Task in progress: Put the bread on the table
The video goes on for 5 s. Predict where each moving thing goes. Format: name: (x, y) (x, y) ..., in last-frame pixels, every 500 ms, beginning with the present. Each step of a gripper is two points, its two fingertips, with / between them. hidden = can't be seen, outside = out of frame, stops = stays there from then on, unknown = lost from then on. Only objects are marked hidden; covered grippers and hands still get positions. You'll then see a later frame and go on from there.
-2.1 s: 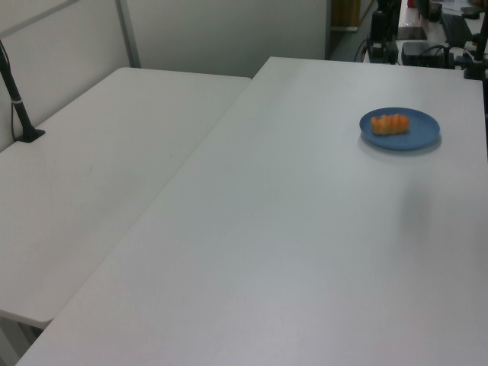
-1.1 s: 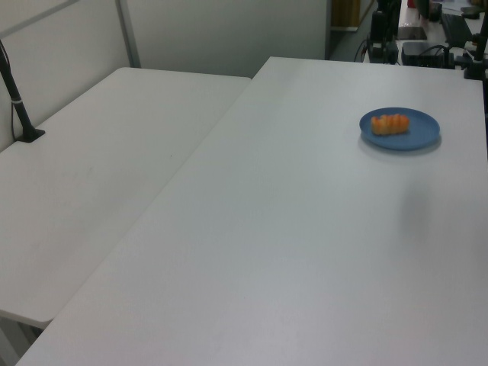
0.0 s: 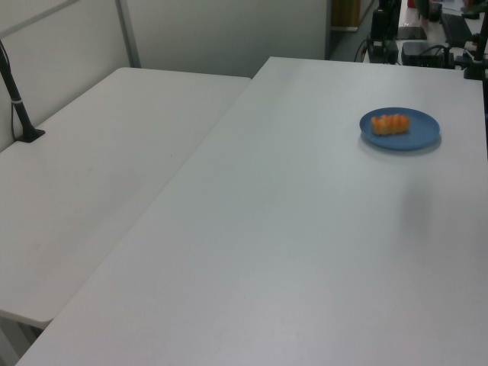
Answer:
golden bread roll: (390, 124) (390, 124) (390, 124) (390, 124) (390, 124) (390, 124) (390, 124) (390, 124) (389, 123) (395, 110) (400, 71)
gripper: (388, 40)/(377, 55) (395, 32)/(388, 46) (409, 24)/(407, 37) (410, 46)/(412, 58) (406, 79)/(409, 92) (396, 101)/(399, 115) (392, 115)/(395, 128) (391, 122)/(393, 132) (390, 125)/(391, 130) (396, 112)/(397, 115) (402, 76)/(402, 78)

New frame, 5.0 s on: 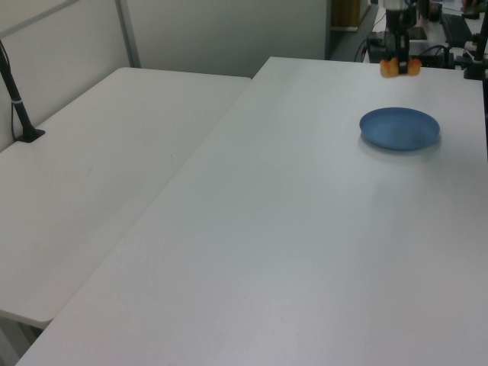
golden bread roll: (400, 67) (379, 63) (330, 87) (293, 130) (263, 173) (249, 200) (247, 208) (246, 213) stops
gripper: (402, 72)/(403, 74) (385, 65)/(383, 68) (333, 90)/(330, 94) (296, 134)/(292, 138) (263, 178)/(260, 183) (252, 204)/(247, 208) (253, 209)/(247, 216) (258, 203)/(244, 219) (257, 198)/(241, 216) (271, 168)/(255, 187) (319, 109)/(309, 128)

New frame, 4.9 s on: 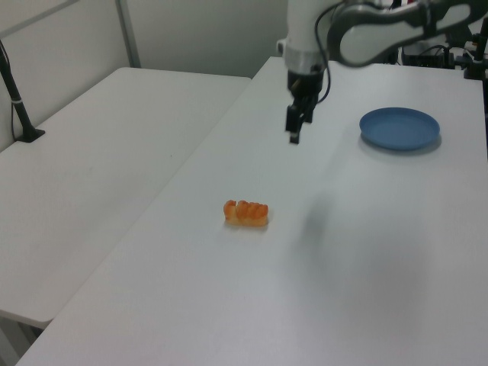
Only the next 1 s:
gripper: (307, 124)/(294, 143) (359, 69)/(352, 87) (388, 44)/(381, 60)

